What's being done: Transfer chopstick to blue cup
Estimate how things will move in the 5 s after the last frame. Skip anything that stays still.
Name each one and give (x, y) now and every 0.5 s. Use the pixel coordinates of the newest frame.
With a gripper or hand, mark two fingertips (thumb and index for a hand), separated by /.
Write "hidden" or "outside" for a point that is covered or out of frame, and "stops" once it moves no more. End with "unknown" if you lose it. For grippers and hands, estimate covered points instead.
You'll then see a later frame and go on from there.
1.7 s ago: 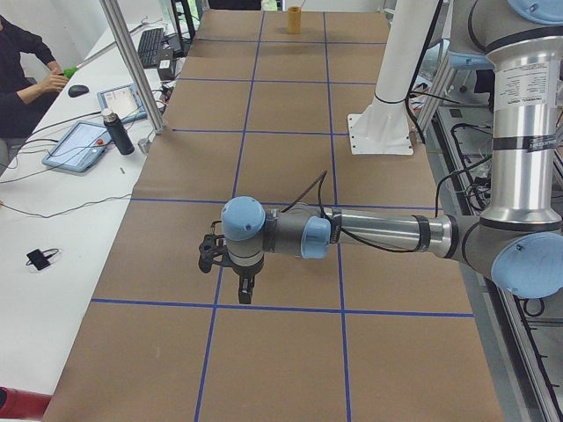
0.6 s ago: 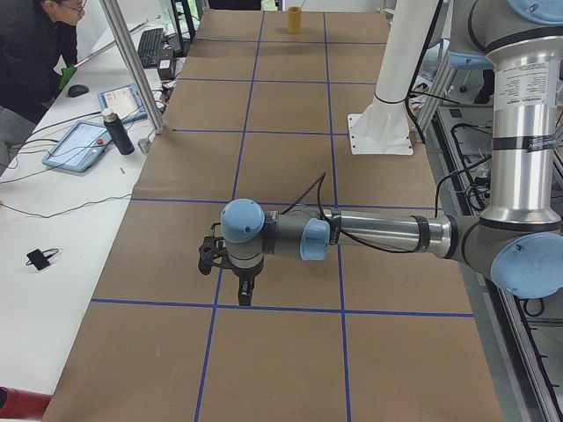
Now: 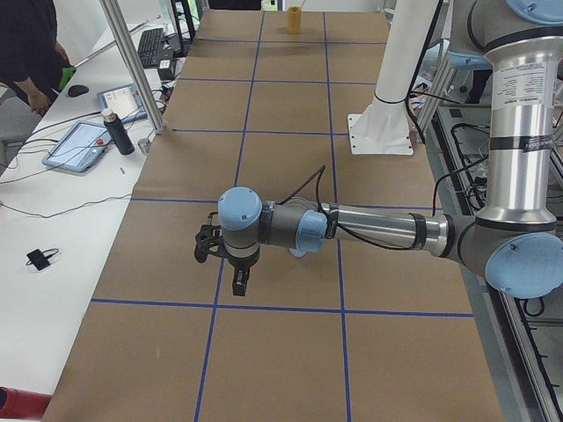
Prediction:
blue cup: (300, 243) (300, 243) (300, 243) (300, 243) (300, 243) (298, 239) (291, 221) (284, 203) (261, 145) (257, 128) (257, 120)
hand on the right: (65, 60)/(69, 65) (73, 47)/(77, 53) (81, 35)/(85, 41) (65, 27)/(70, 33) (37, 25)/(42, 32) outside outside outside outside outside outside
robot's left gripper: (242, 289)/(248, 258) (254, 274)/(258, 245) (279, 259)/(279, 231) (291, 257)/(291, 231) (293, 258)/(293, 233) (296, 258)/(296, 235) (297, 246)/(297, 244) (286, 212)/(286, 211) (260, 147)/(259, 146) (261, 118)/(260, 117) (259, 118)/(259, 117)

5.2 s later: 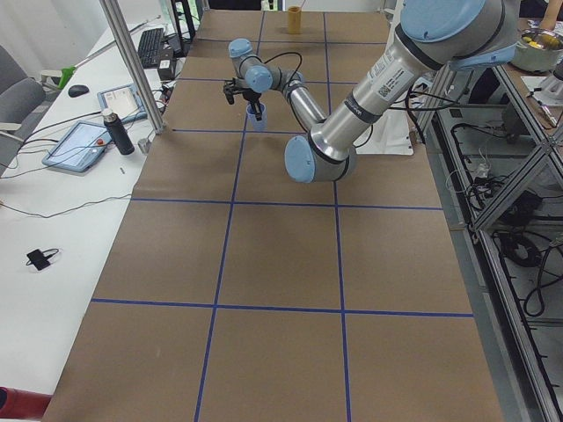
robot's left gripper: (260, 120)/(260, 119) (264, 122)/(264, 122) (265, 123)/(265, 122) (264, 123)/(264, 122) (263, 123)/(262, 118) (260, 117)/(257, 102) (262, 105)/(259, 90) (262, 113)/(261, 96) (251, 120)/(252, 103) stops
robot's right gripper: (273, 8)/(273, 1) (273, 8)/(273, 1) (273, 9)/(273, 2) (273, 9)/(273, 2) (273, 9)/(273, 2) (272, 9)/(272, 2) (272, 9)/(272, 2) (273, 9)/(273, 2) (280, 10)/(279, 3) (286, 2)/outside (297, 1)/outside

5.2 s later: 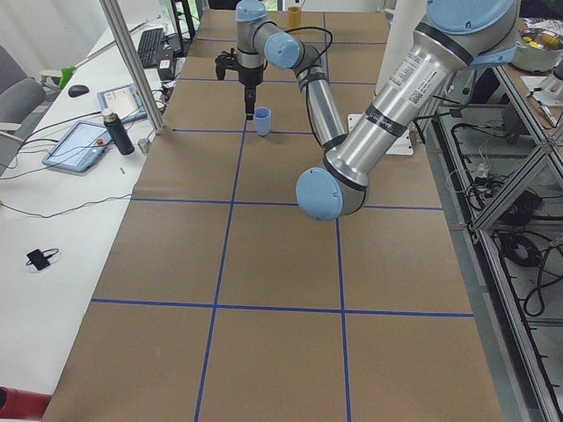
robot's right gripper: (299, 1)/outside (303, 2)/outside (305, 3)/outside (305, 4)/outside (306, 5)/(307, 0) (305, 4)/(306, 1) (305, 1)/(306, 0) outside outside outside outside

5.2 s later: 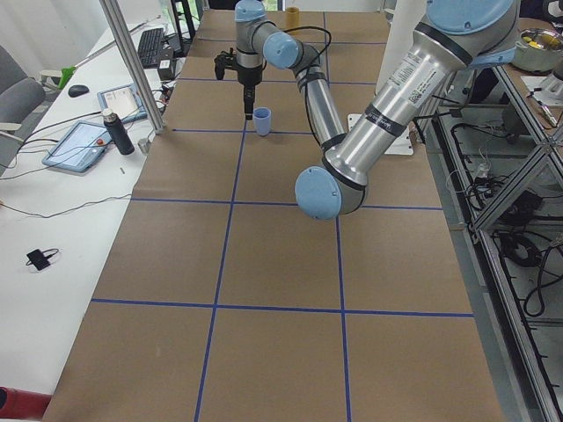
pink chopstick: hidden hidden hidden hidden (253, 6) (268, 40) hidden hidden (267, 102) (268, 105) (269, 108)
robot's left gripper: (249, 120)/(250, 103) (250, 122)/(251, 105) (250, 126)/(251, 109) (250, 131)/(251, 114) (250, 133)/(250, 116) (249, 141)/(249, 124) (248, 146)/(249, 129) stops
robot's right gripper: outside outside outside outside (256, 3)/(257, 3) (273, 31)/(274, 31) (284, 58)/(285, 57) (280, 74)/(281, 74) (279, 81)/(280, 80) (277, 87)/(278, 86) (274, 92)/(275, 91)

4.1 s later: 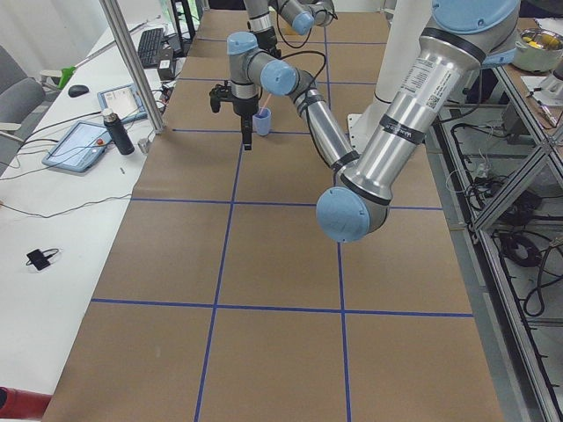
hand on the right: outside outside outside outside outside outside outside outside outside (16, 88)/(30, 86) (33, 90)/(43, 90)
robot's left gripper: (248, 150)/(248, 133) (247, 150)/(247, 133) (246, 149)/(246, 132) (244, 149)/(244, 132) (234, 157)/(236, 139) (223, 187)/(228, 167) (214, 237)/(223, 212) (227, 273)/(235, 245) (247, 297)/(252, 267) (256, 306)/(259, 275) (261, 312)/(263, 280)
robot's right gripper: (279, 81)/(280, 80) (276, 88)/(277, 88) (273, 92)/(274, 91) (259, 88)/(265, 83) (239, 58)/(245, 51) (247, 24)/(247, 16) (266, 9)/(264, 3) (275, 6)/(273, 0) (281, 8)/outside stops

